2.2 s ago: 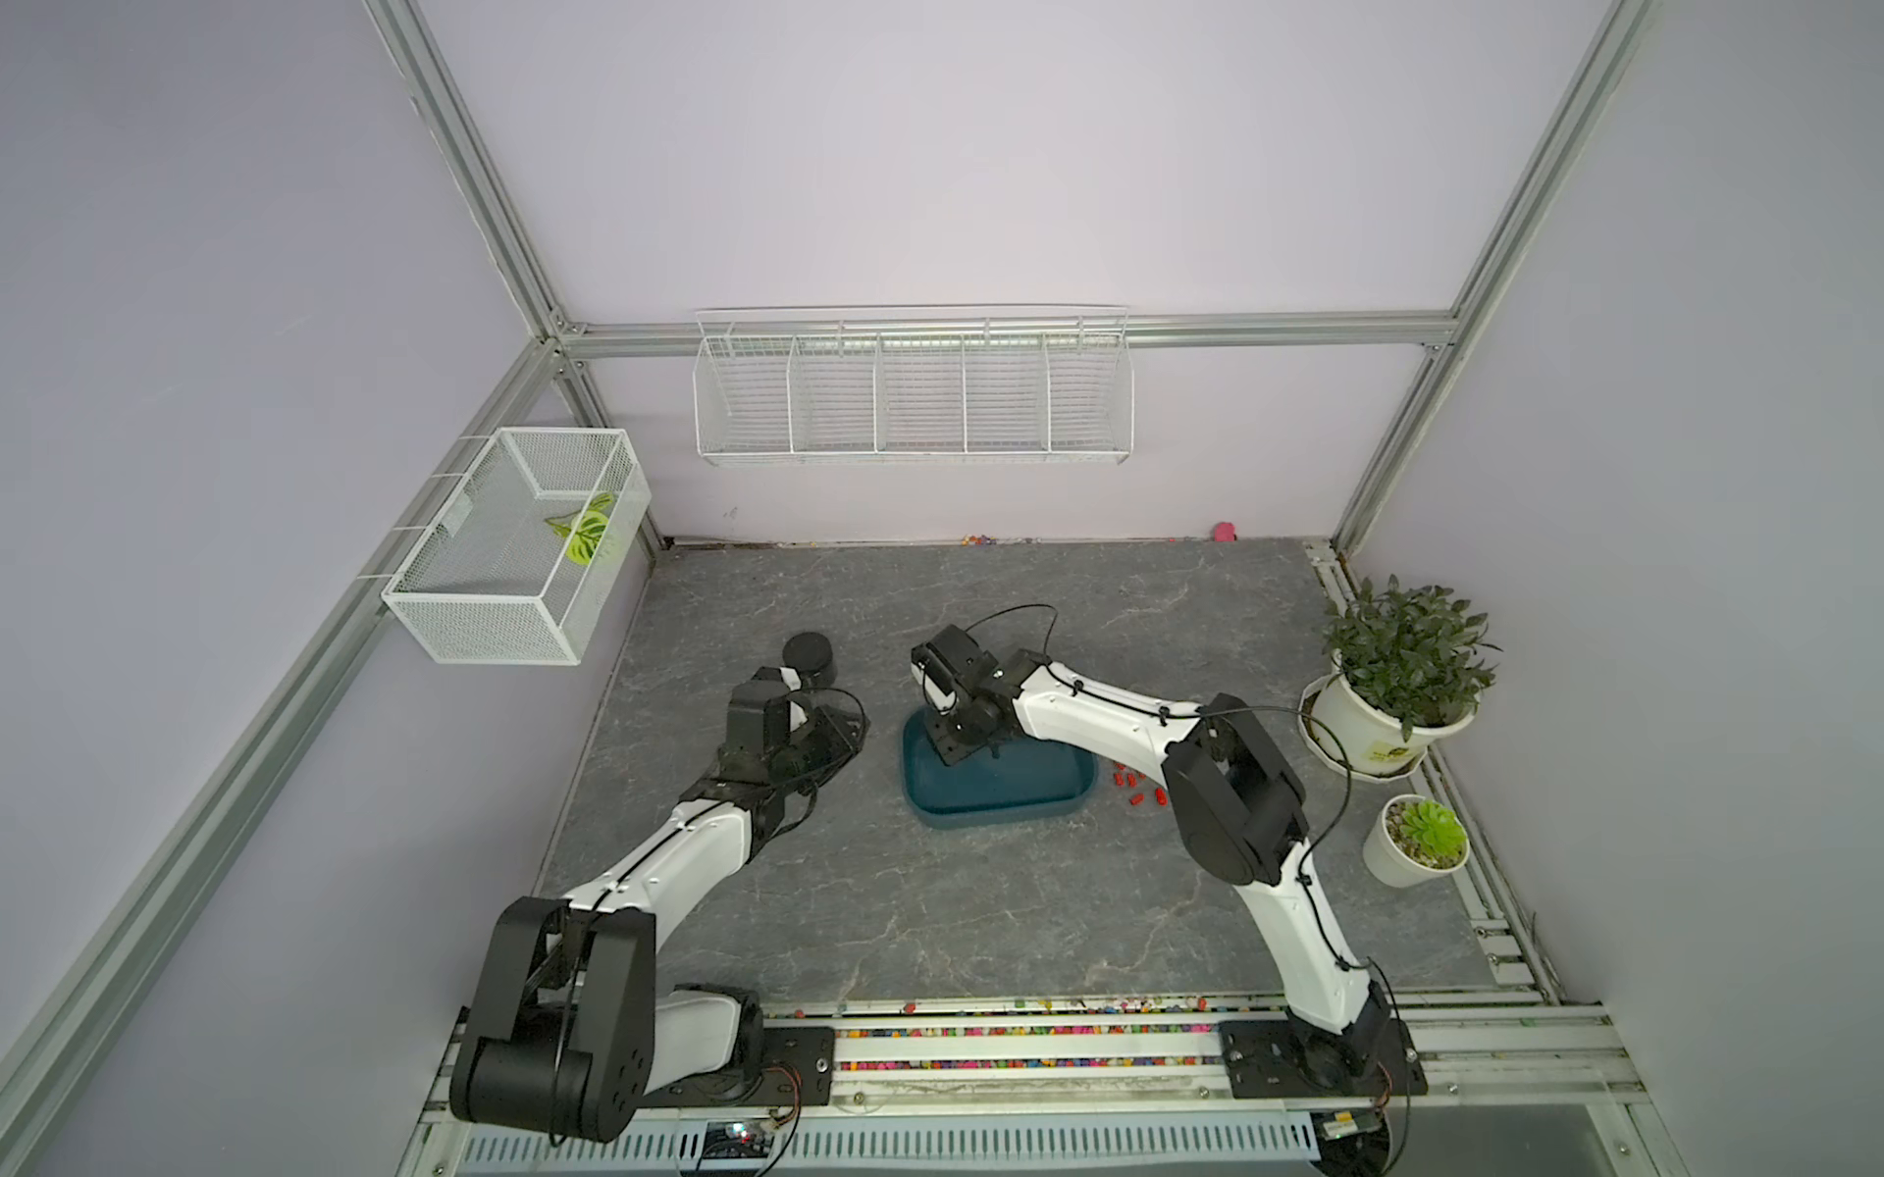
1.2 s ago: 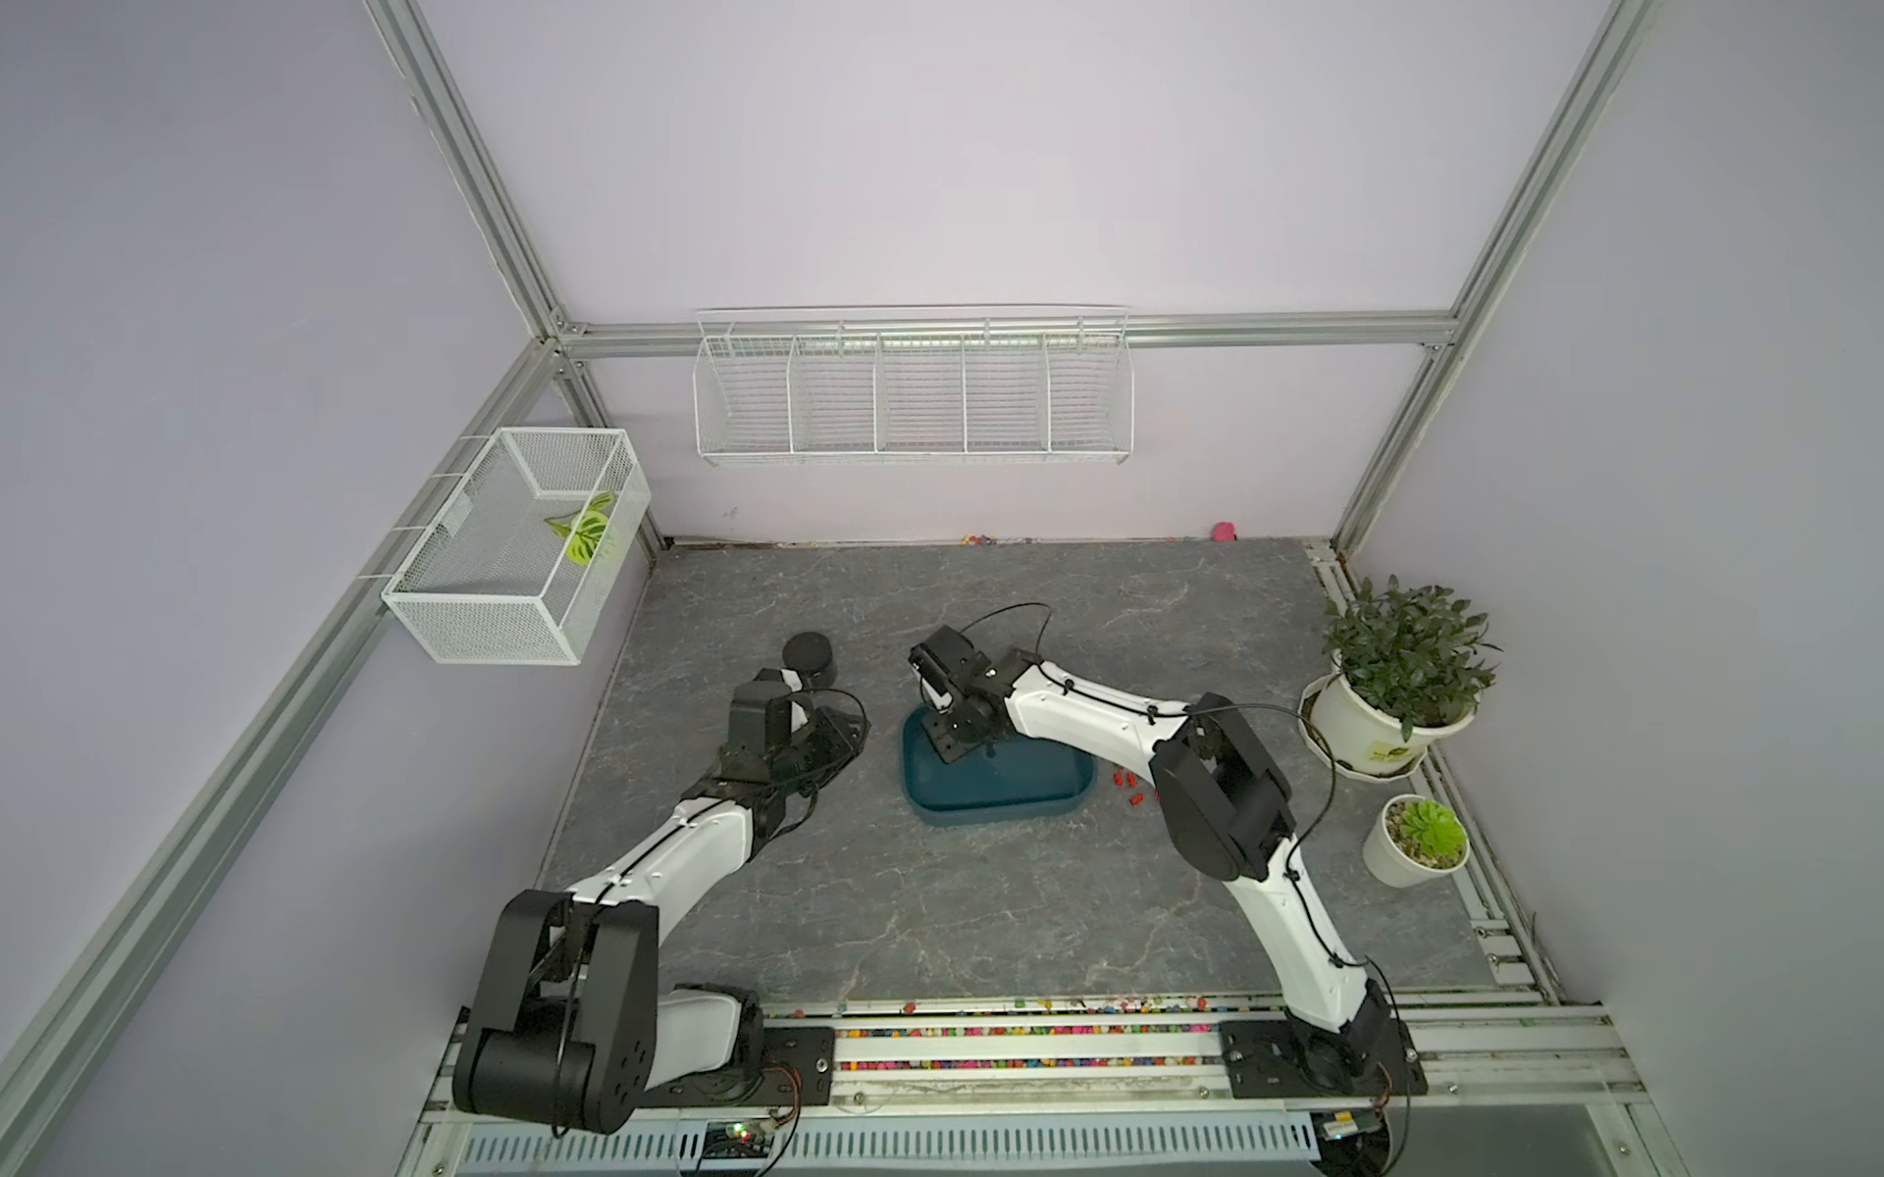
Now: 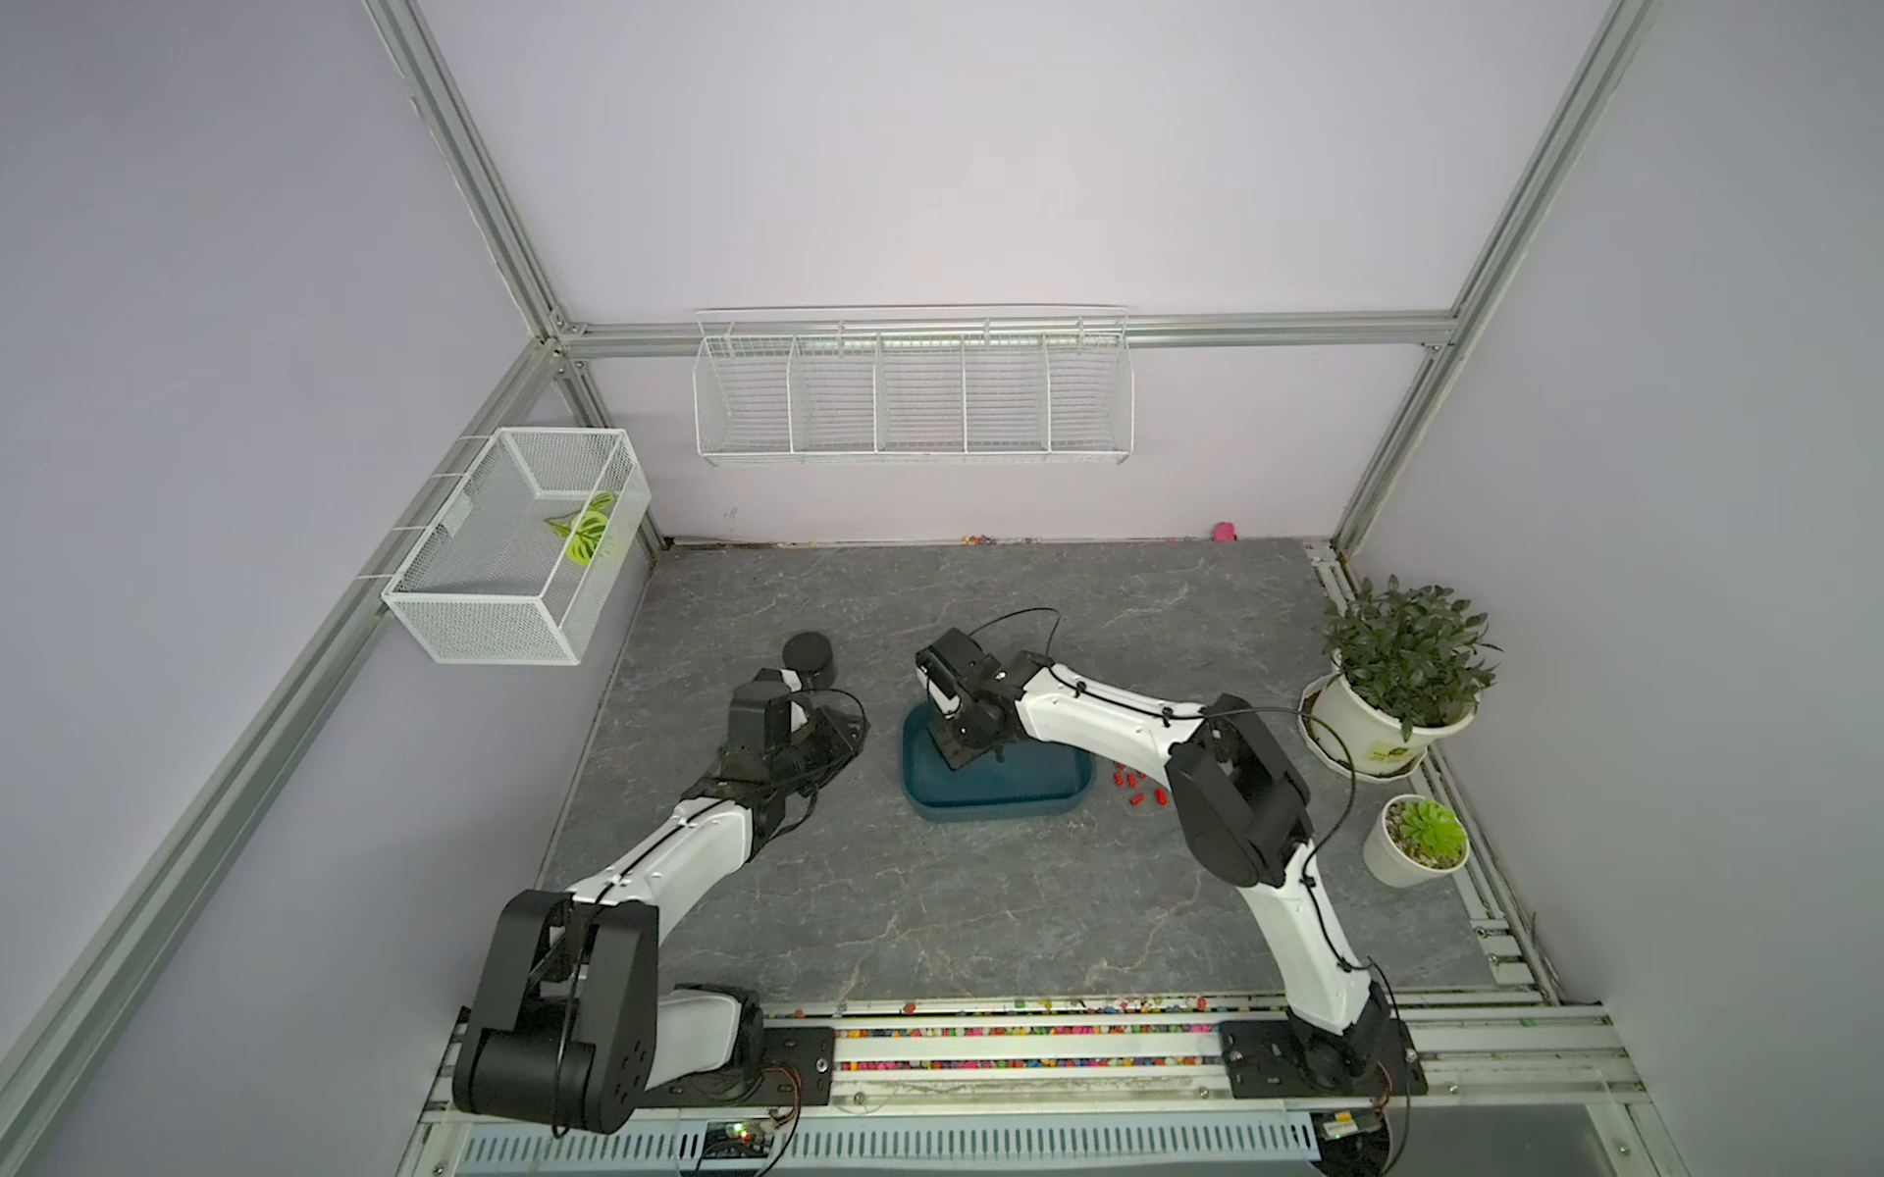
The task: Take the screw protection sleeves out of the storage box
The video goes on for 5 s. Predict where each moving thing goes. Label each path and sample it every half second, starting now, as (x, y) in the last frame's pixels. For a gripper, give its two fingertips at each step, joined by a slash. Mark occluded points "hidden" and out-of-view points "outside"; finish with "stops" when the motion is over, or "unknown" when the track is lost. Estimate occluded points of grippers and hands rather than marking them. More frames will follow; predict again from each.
robot's right gripper: (955, 743)/(956, 742) (964, 714)/(966, 713) (1044, 733)/(1046, 732) (1137, 743)/(1140, 742) (1151, 747)/(1153, 746) (1147, 753)/(1150, 753) (1145, 754)/(1148, 754) (1140, 757)/(1144, 757) (1139, 761)/(1147, 760) (1137, 764)/(1152, 763) (1137, 752)/(1159, 751)

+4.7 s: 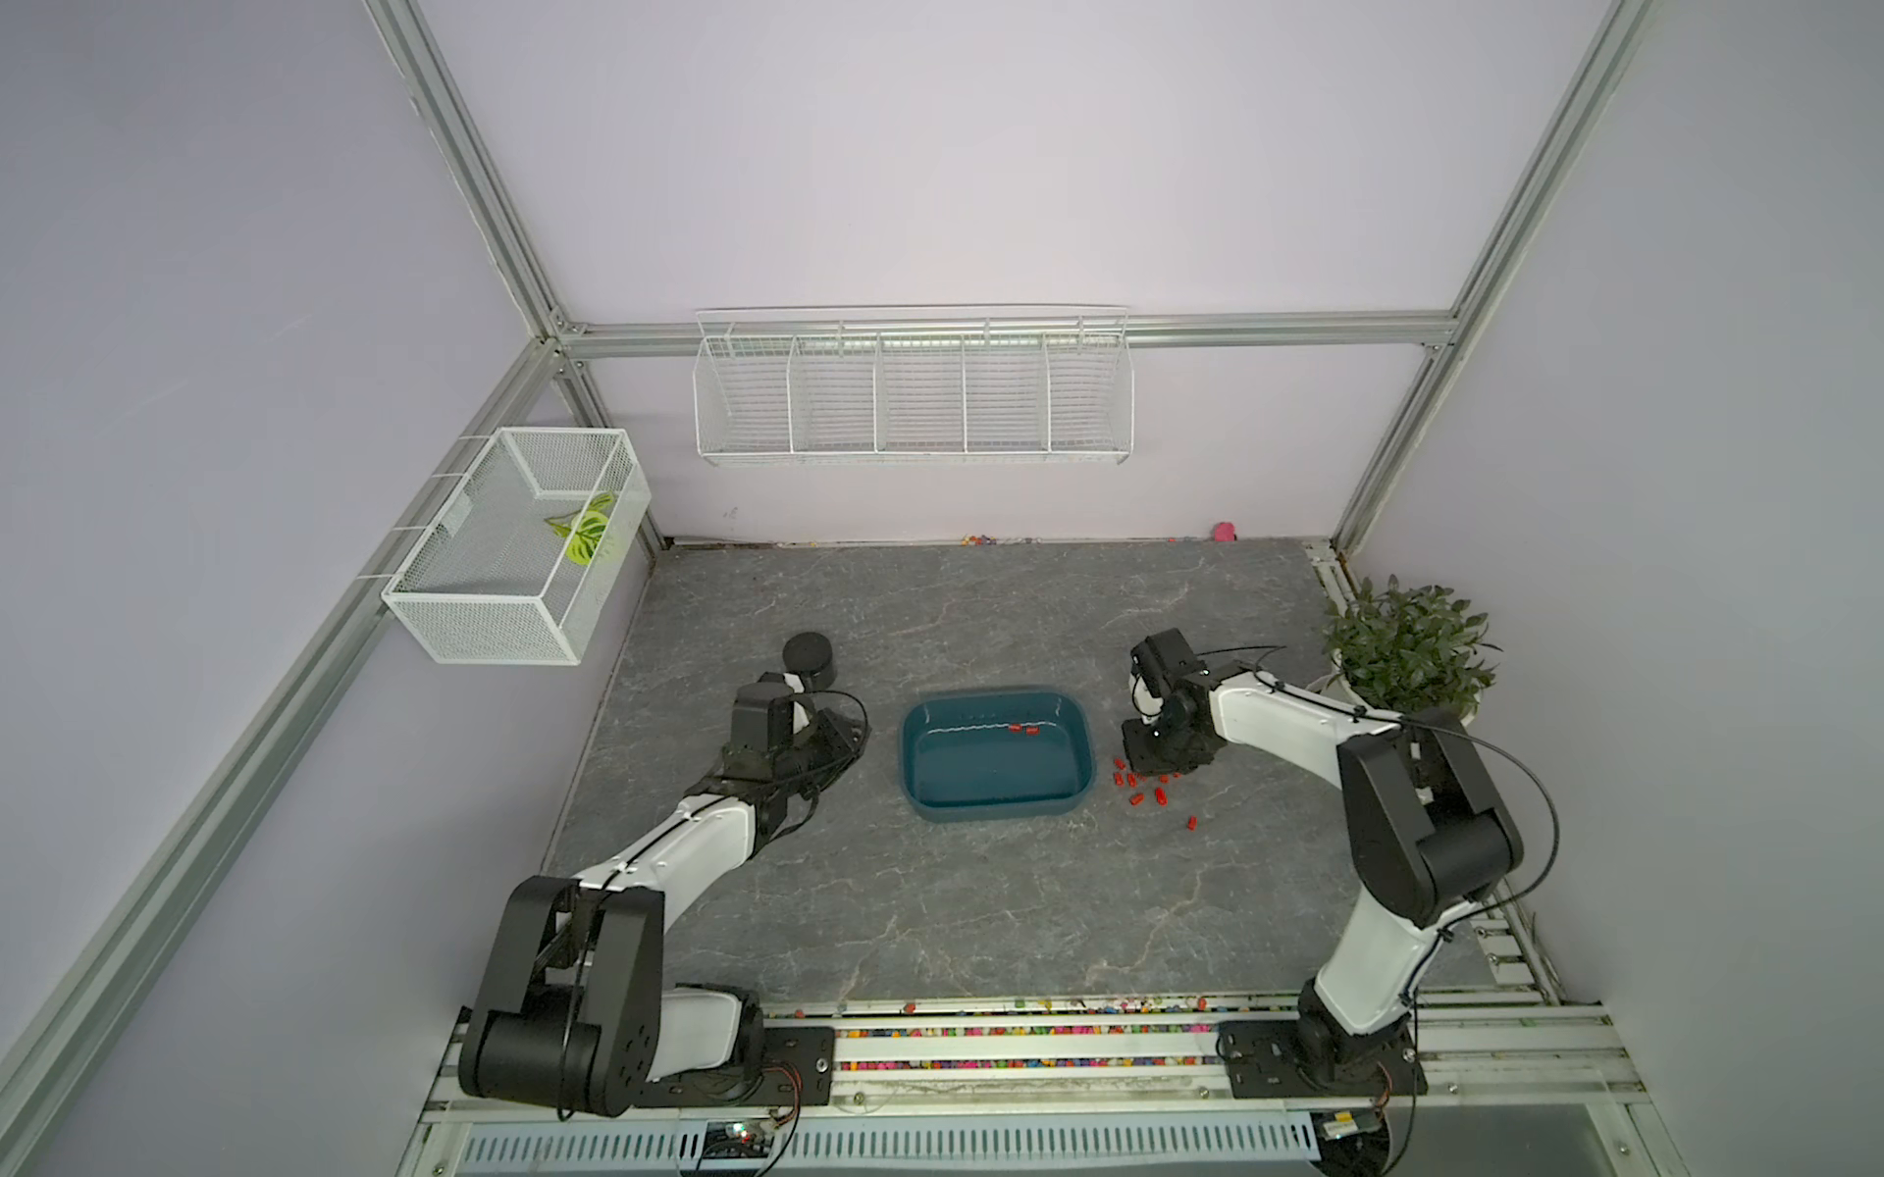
robot's left gripper: (858, 738)/(868, 728) (859, 738)/(869, 728) (860, 732)/(870, 721) (868, 729)/(881, 716) (894, 723)/(909, 711) stops
robot's right gripper: (1136, 765)/(1155, 764) (1136, 733)/(1160, 732) (1068, 715)/(1092, 709) (1006, 715)/(1027, 707) (1003, 717)/(1023, 709) (998, 719)/(1017, 711) (1000, 721)/(1020, 715) (1007, 725)/(1028, 719) (1005, 729)/(1030, 722) (1003, 727)/(1022, 722) (1009, 725)/(1013, 724)

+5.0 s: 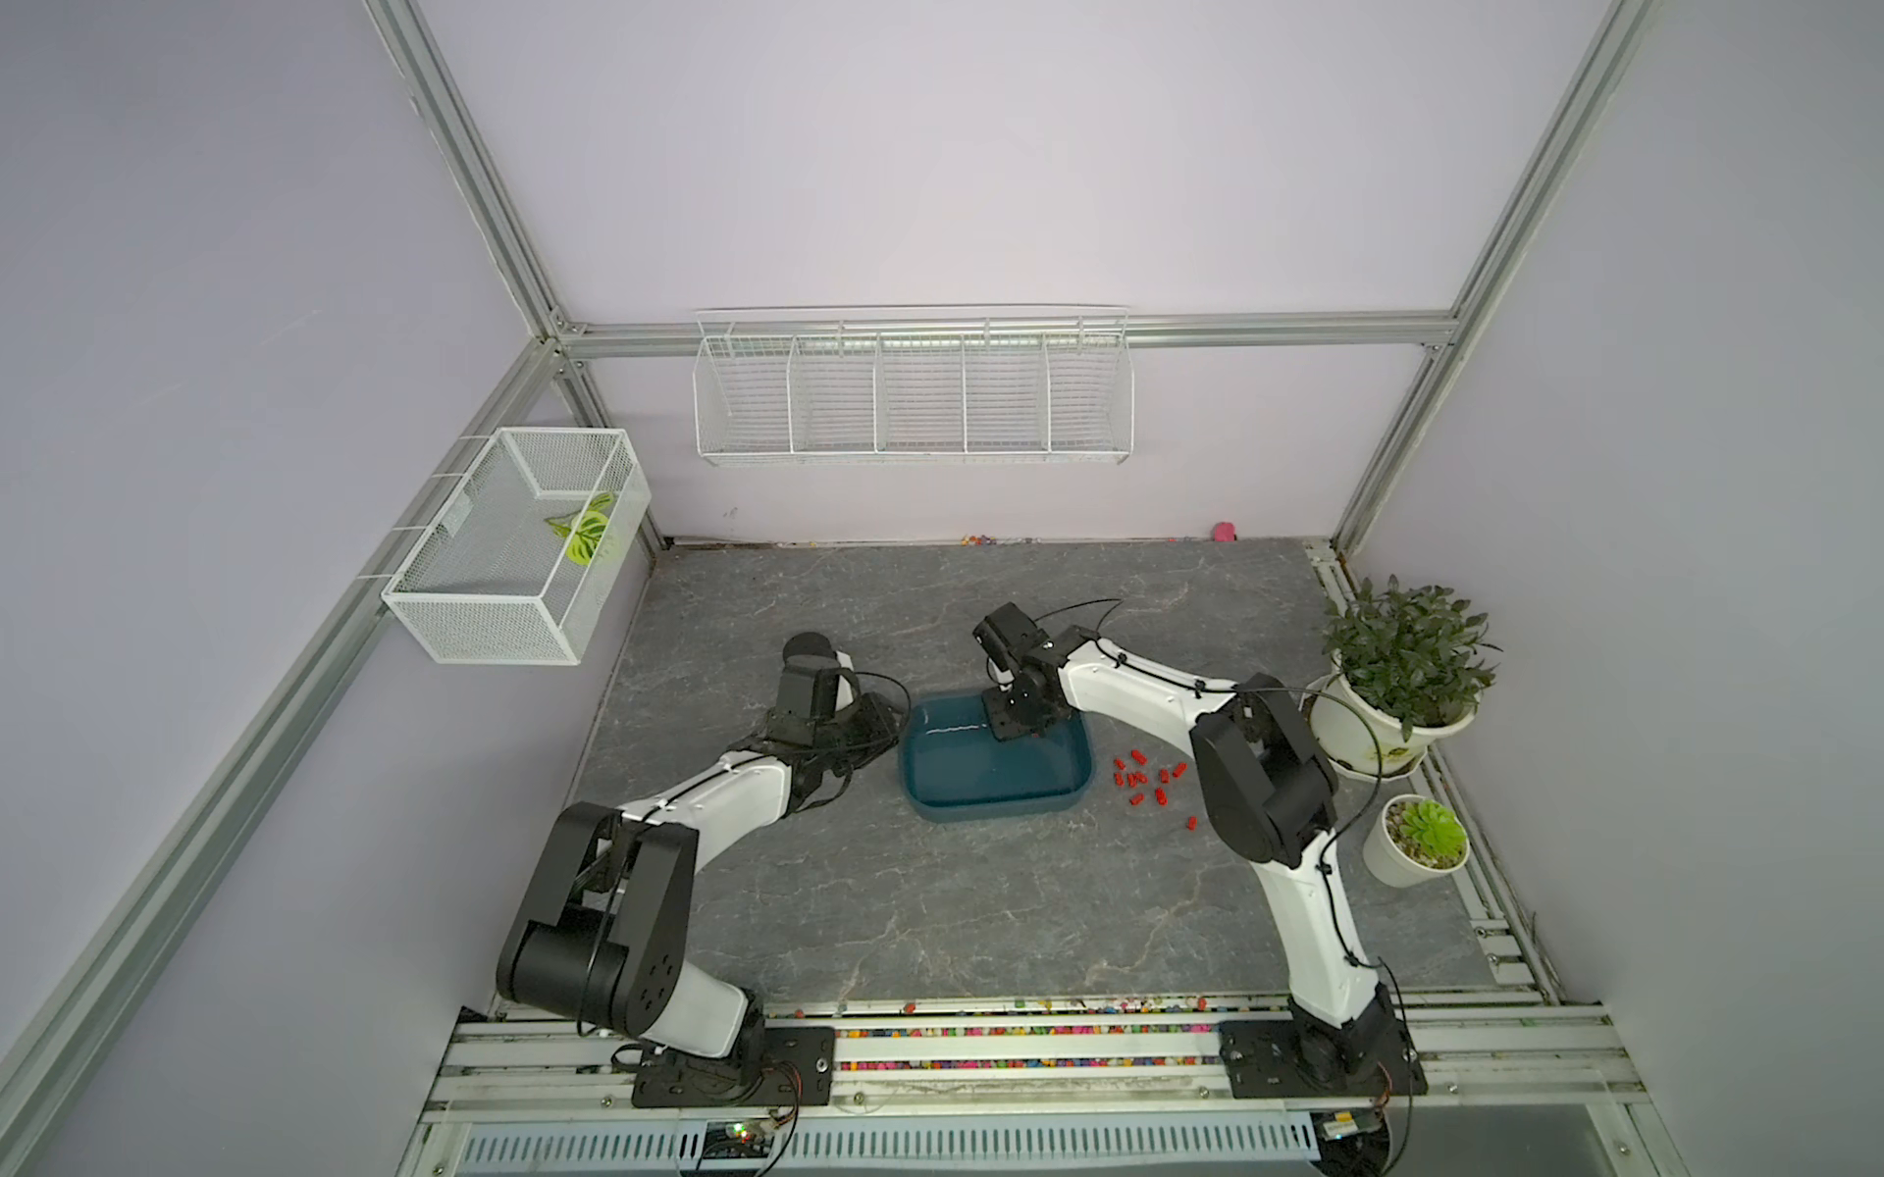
robot's right gripper: (1009, 725)/(1013, 724) (1013, 734)/(1014, 734) (1011, 725)/(1012, 725) (1035, 707)/(1036, 707) (1115, 711)/(1116, 711) (1132, 727)/(1134, 727) (1130, 740)/(1132, 740) stops

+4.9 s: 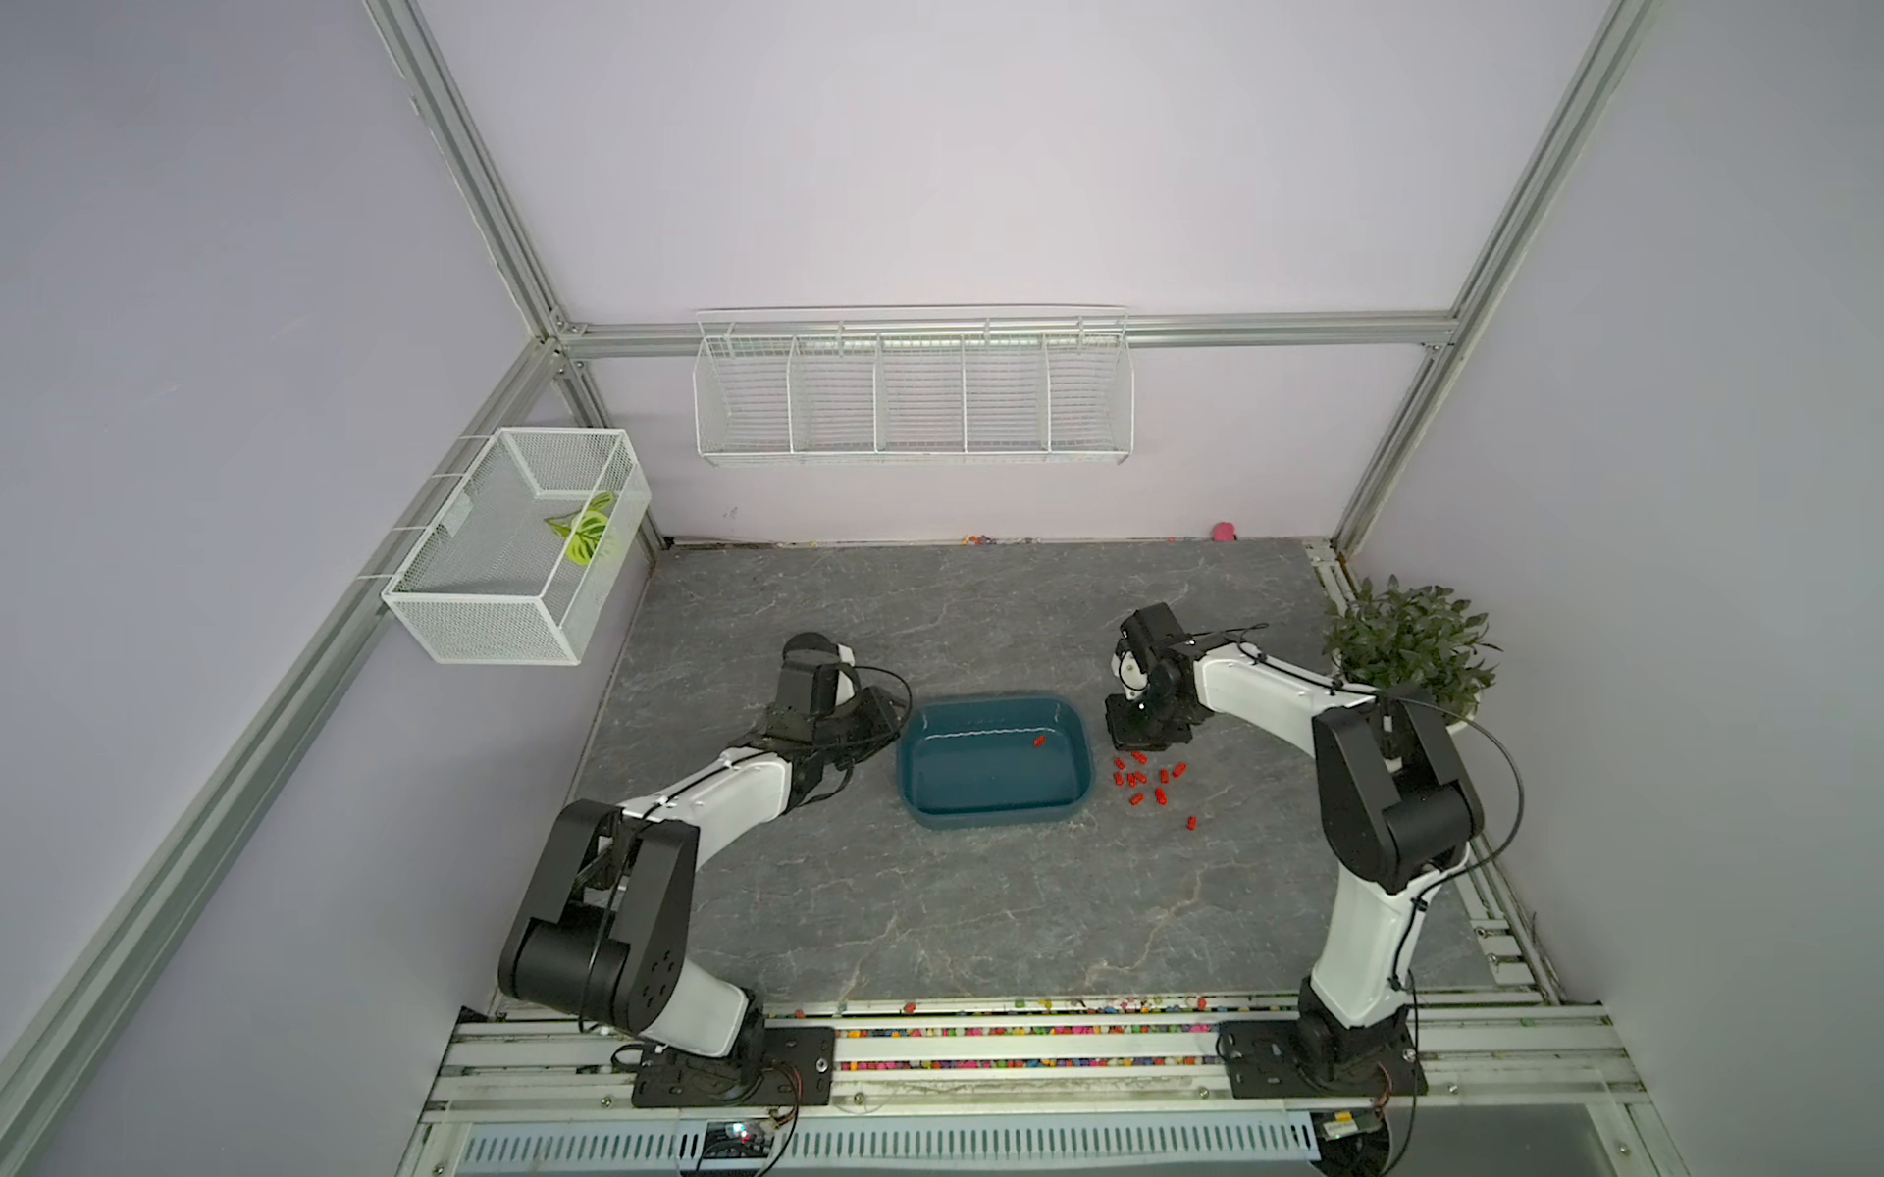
robot's right gripper: (1118, 746)/(1124, 746) (1114, 746)/(1130, 746) (1114, 730)/(1132, 729) (1100, 709)/(1119, 708) (1059, 713)/(1079, 708) (1027, 717)/(1048, 712) (1020, 734)/(1042, 729) stops

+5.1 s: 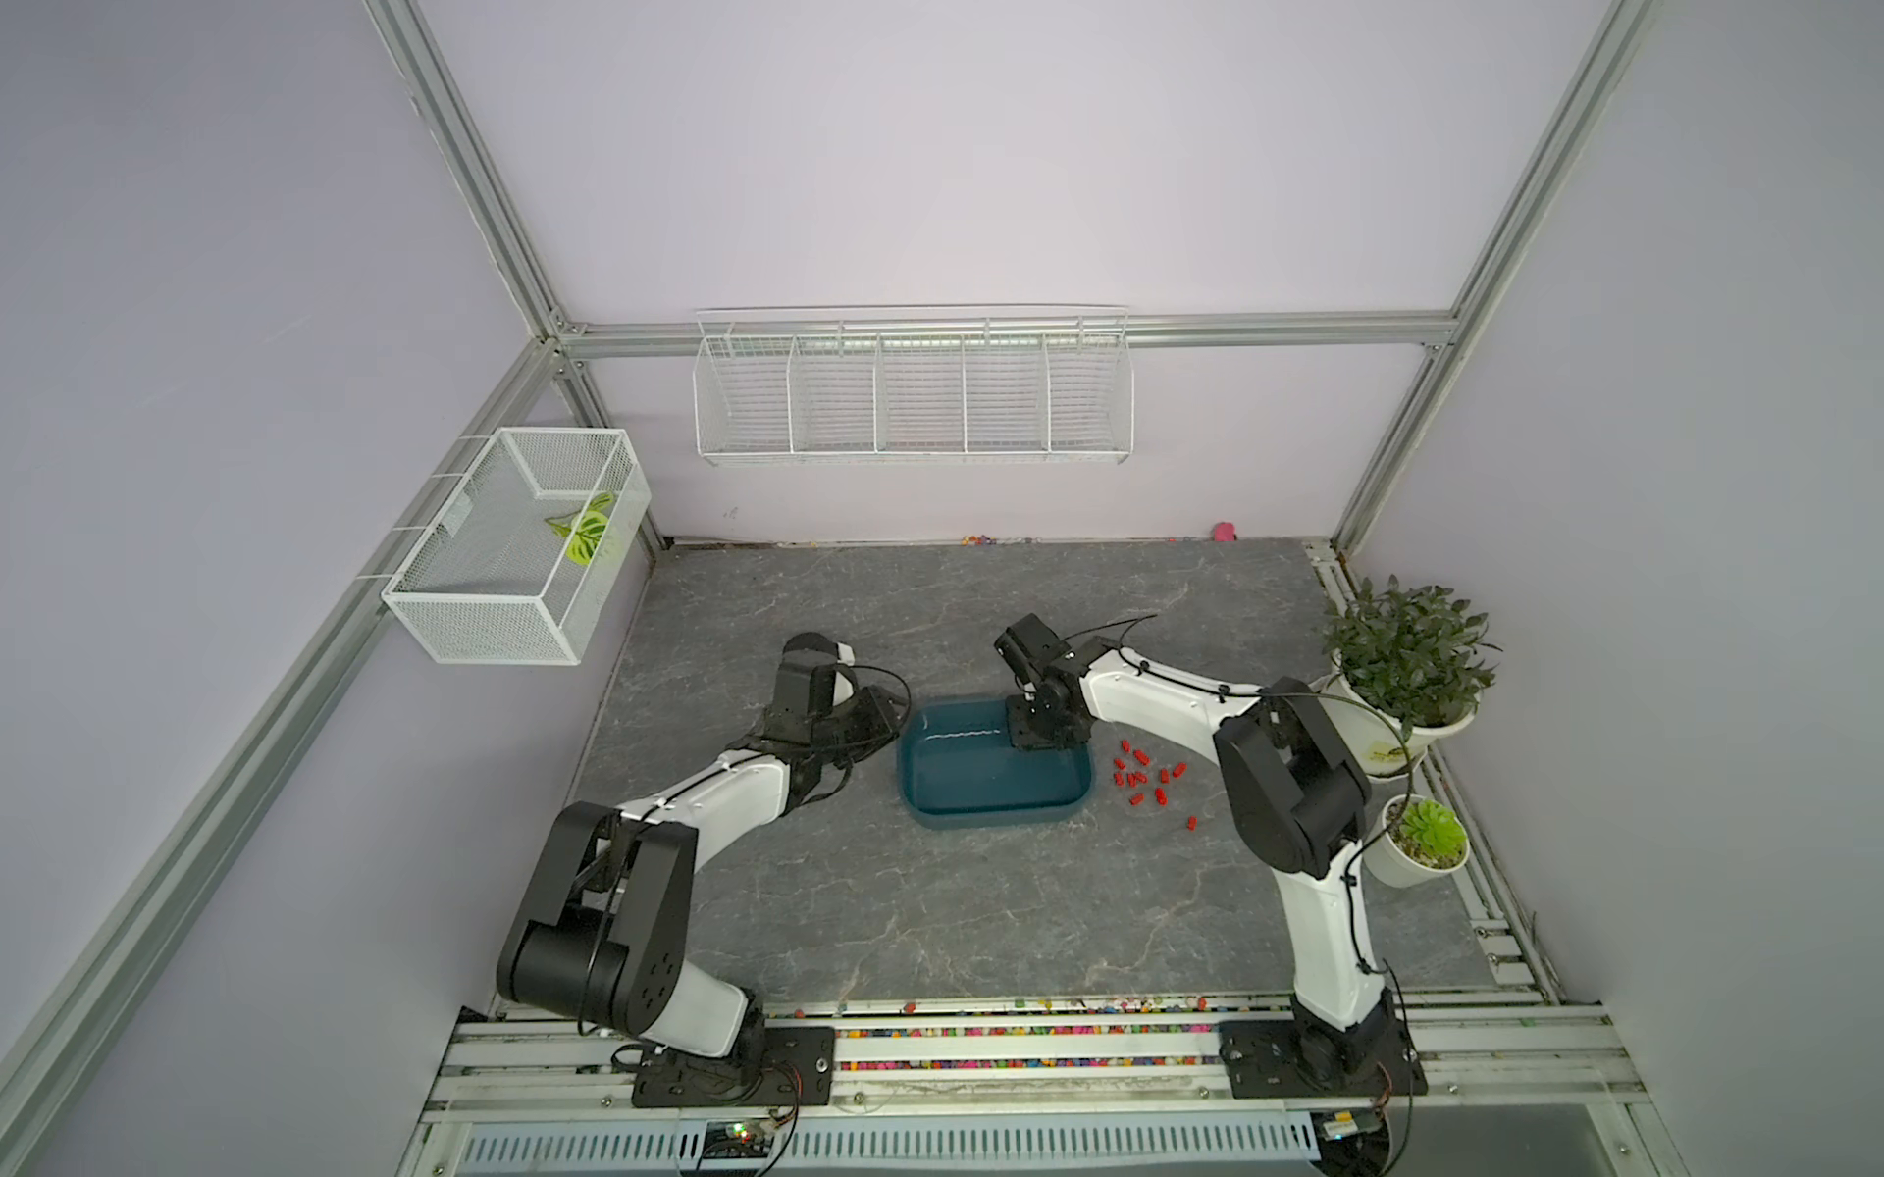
robot's right gripper: (1023, 739)/(1045, 738) (1023, 734)/(1036, 734) (1026, 734)/(1030, 734) (1022, 738)/(1025, 738) (1022, 740)/(1026, 740) (1016, 731)/(1022, 731) (1021, 725)/(1026, 725) (1035, 716)/(1040, 715) (1094, 728)/(1100, 727) (1152, 735)/(1158, 735) (1157, 749)/(1165, 749)

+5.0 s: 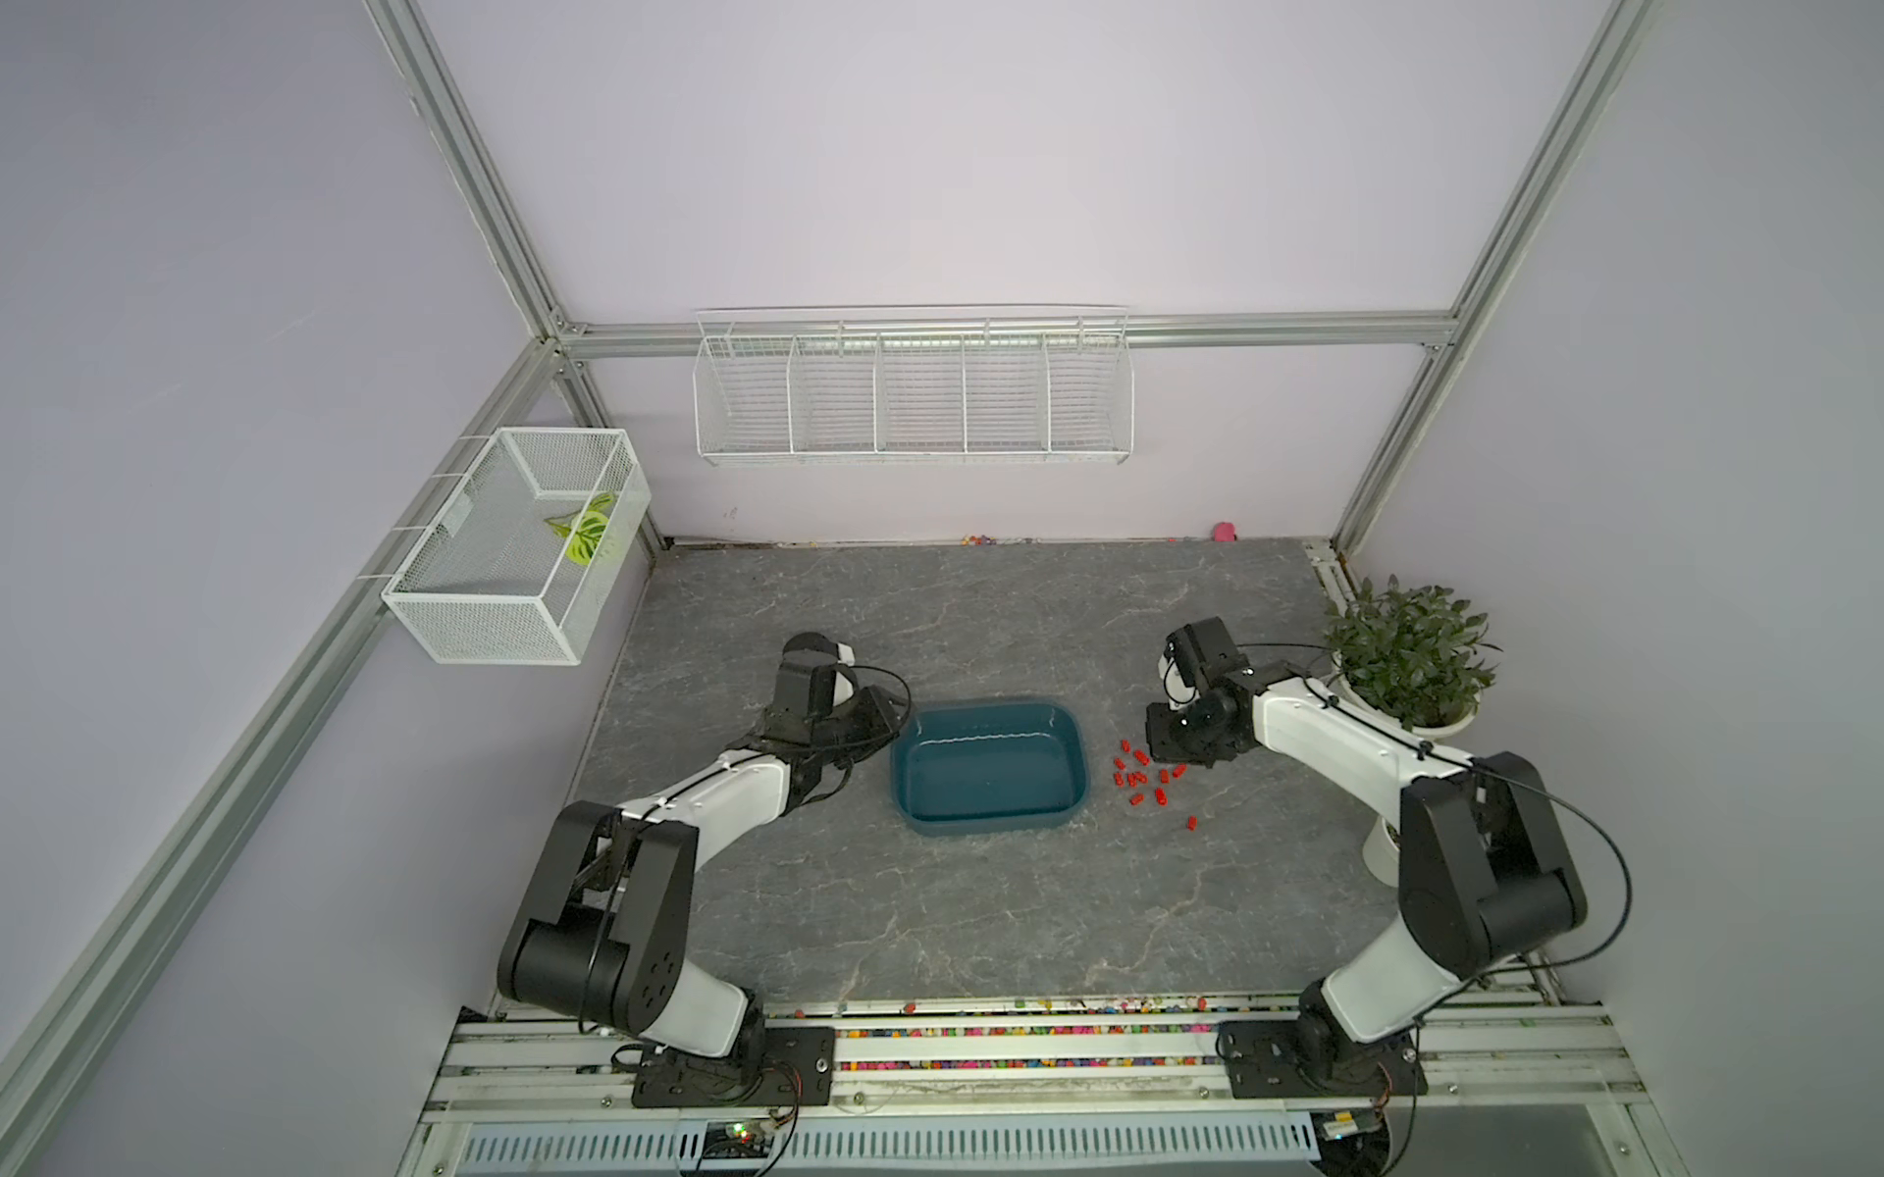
robot's left gripper: (898, 719)/(914, 708) (898, 719)/(914, 708) (899, 719)/(914, 708) (899, 719)/(914, 708) (899, 719)/(914, 708) (899, 717)/(914, 706) (899, 717)/(914, 706) (898, 716)/(914, 705) (885, 708)/(903, 696) (836, 707)/(859, 695) (860, 776)/(883, 764)
robot's right gripper: (1157, 749)/(1165, 749) (1156, 753)/(1163, 753) (1156, 747)/(1164, 747) (1154, 748)/(1164, 748) (1150, 748)/(1168, 749) (1151, 734)/(1172, 735) (1153, 735)/(1174, 735) (1155, 738)/(1177, 739) (1153, 700)/(1178, 700) (1130, 706)/(1155, 706) (1100, 717)/(1125, 714)

